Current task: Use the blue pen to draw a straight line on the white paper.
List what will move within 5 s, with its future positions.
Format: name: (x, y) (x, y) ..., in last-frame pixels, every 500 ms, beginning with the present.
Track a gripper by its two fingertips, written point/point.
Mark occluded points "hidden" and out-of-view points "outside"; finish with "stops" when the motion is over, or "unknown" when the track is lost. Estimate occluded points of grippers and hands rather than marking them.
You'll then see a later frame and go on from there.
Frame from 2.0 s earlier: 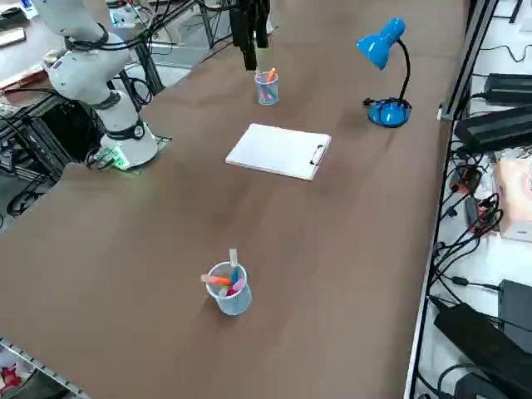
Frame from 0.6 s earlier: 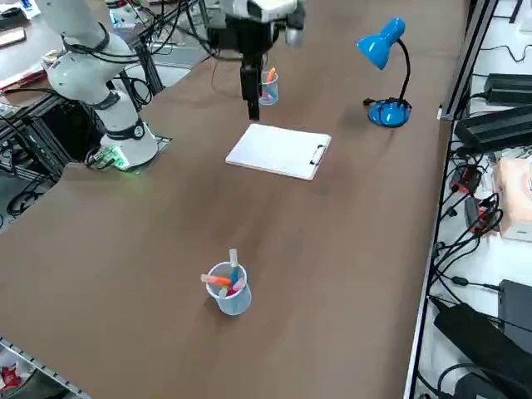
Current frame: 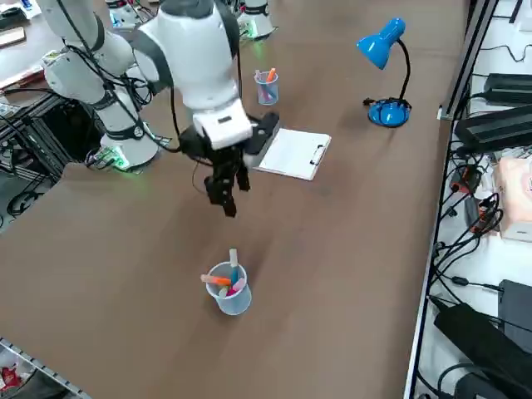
gripper: (231, 215)/(246, 190) (224, 249)/(242, 226) (230, 259)/(248, 236) (231, 263)/(248, 241) (228, 269)/(244, 248) (226, 273)/(241, 253) (228, 274)/(242, 256) (229, 275)/(242, 259) (230, 275)/(240, 261) (232, 275)/(241, 263) (231, 276)/(239, 266)

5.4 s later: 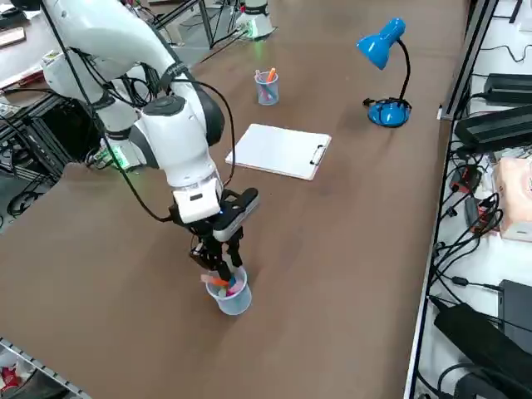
blue pen with translucent cap: (231, 276) (231, 276) (231, 277) (231, 277) (241, 223) (252, 169) (262, 116) (260, 113) (257, 116) (254, 125) (257, 132)
gripper: (228, 278)/(237, 268) (225, 280)/(234, 270) (227, 279)/(232, 273) (227, 279)/(233, 273) (217, 252)/(223, 245) (230, 167)/(235, 161) (260, 109)/(262, 103) (268, 101)/(269, 97) (254, 108)/(256, 104) (255, 117)/(256, 114) (258, 127)/(259, 124)

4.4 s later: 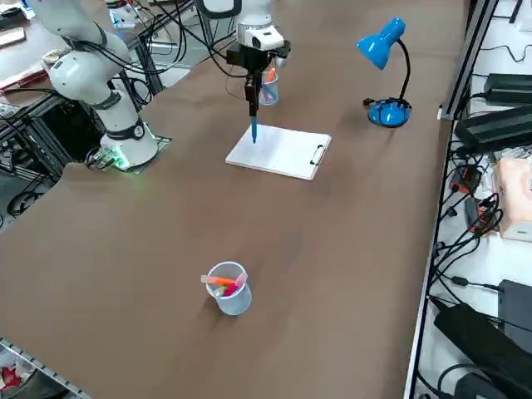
blue pen with translucent cap: (254, 123) (257, 132) (258, 133) (260, 134) (261, 133) (263, 129) (265, 126) (267, 122) (270, 118) (271, 110) (272, 100)
gripper: (254, 115)/(255, 112) (257, 125)/(258, 122) (260, 130)/(261, 127) (261, 128)/(262, 125) (262, 126)/(263, 123) (263, 122)/(265, 119) (265, 118)/(267, 115) (269, 115)/(270, 111) (270, 111)/(272, 108) (272, 108)/(273, 105) (275, 98)/(276, 95)

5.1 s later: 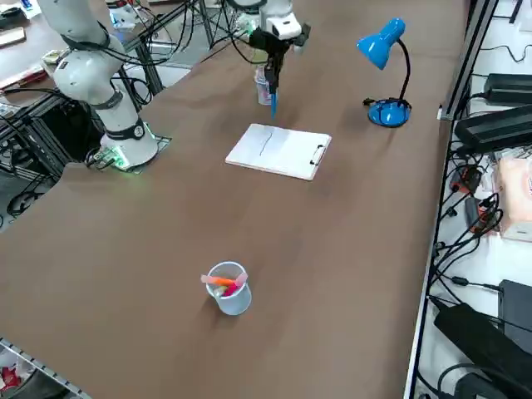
blue pen with translucent cap: (273, 98) (270, 104) (264, 120) (244, 166) (224, 212) (221, 232) (218, 253) (219, 258) (220, 263) (221, 267) (221, 270)
gripper: (274, 92)/(275, 89) (276, 79)/(279, 75) (262, 110)/(265, 106) (238, 160)/(241, 154) (220, 206)/(222, 199) (215, 232)/(217, 224) (212, 249)/(214, 240) (207, 257)/(210, 248) (211, 260)/(213, 251) (213, 264)/(219, 241) (228, 243)/(235, 205)

